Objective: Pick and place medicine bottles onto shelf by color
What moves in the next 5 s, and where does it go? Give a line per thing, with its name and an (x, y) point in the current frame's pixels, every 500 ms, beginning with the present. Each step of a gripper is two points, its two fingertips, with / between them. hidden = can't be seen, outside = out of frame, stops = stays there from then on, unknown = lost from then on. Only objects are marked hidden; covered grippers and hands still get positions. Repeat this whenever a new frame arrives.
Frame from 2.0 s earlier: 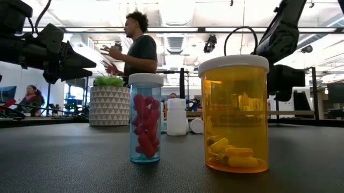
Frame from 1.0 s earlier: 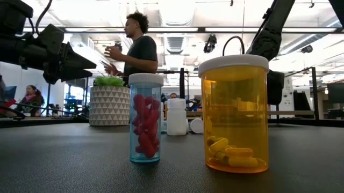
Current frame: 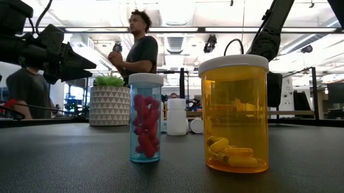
right gripper: (220, 99)/(239, 100) (218, 100)/(241, 101) (223, 101)/(252, 103) (232, 102)/(268, 104) (227, 91)/(263, 94) (219, 101)/(250, 103) (219, 100)/(247, 102) (218, 100)/(245, 102) (222, 100)/(248, 102) (232, 101)/(258, 102) (239, 98)/(268, 98)

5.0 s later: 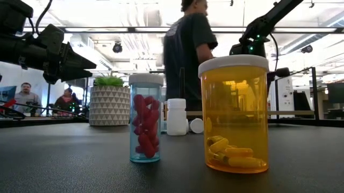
right gripper: (239, 98)/(268, 98) (241, 101)/(269, 102) (241, 101)/(270, 102) (241, 99)/(271, 100) (229, 94)/(263, 96) (212, 91)/(251, 94) (194, 86)/(232, 94) (180, 90)/(215, 99) (164, 100)/(194, 108) (158, 106)/(185, 112) (161, 109)/(183, 112)

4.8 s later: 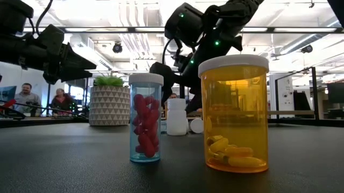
small amber pill bottle: (172, 115) (174, 115) (182, 105) (218, 95) (245, 97) (252, 98) (247, 99) (244, 100) stops
right gripper: (157, 108)/(185, 113) (166, 109)/(181, 112) (170, 100)/(189, 102) (208, 88)/(227, 92) (236, 92)/(253, 95) (244, 95)/(259, 97) (240, 96)/(253, 97) (238, 98)/(250, 99) (238, 99)/(249, 100) (236, 99)/(251, 100) (231, 99)/(254, 100)

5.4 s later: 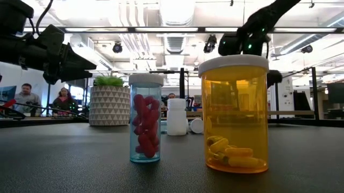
plain white pill bottle: (176, 117) (176, 117) (176, 117) (176, 117) (176, 117) (176, 117) (179, 116) (190, 111) (203, 117) stops
right gripper: (228, 97)/(256, 99) (218, 93)/(250, 97) (201, 89)/(236, 96) (176, 90)/(207, 102) (160, 98)/(188, 111) (157, 110)/(184, 119) (164, 114)/(188, 116) (171, 109)/(199, 106) (203, 92)/(232, 95) (204, 93)/(236, 98) (198, 94)/(235, 102)

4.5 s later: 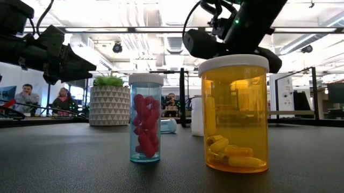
plain white pill bottle: (203, 117) (203, 117) (203, 117) (203, 117) (203, 117) (203, 117) (203, 117) (203, 117) (216, 100) (232, 87) (233, 95)
right gripper: (204, 93)/(236, 98) (198, 94)/(235, 102) (192, 95)/(233, 106) (189, 97)/(232, 109) (189, 100)/(230, 110) (187, 104)/(223, 113) (187, 104)/(220, 113) (187, 105)/(216, 113) (203, 90)/(227, 96) (221, 80)/(241, 84) (224, 90)/(241, 93)

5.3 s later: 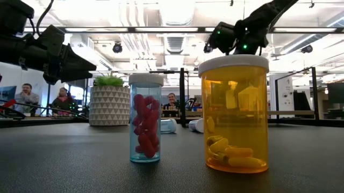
right gripper: (224, 94)/(238, 96) (221, 99)/(234, 100) (221, 100)/(233, 101) (221, 100)/(233, 101) (220, 100)/(236, 101) (218, 100)/(239, 101) (215, 98)/(240, 99) (214, 93)/(238, 96) (214, 85)/(240, 89) (218, 76)/(248, 83) (235, 68)/(265, 77)

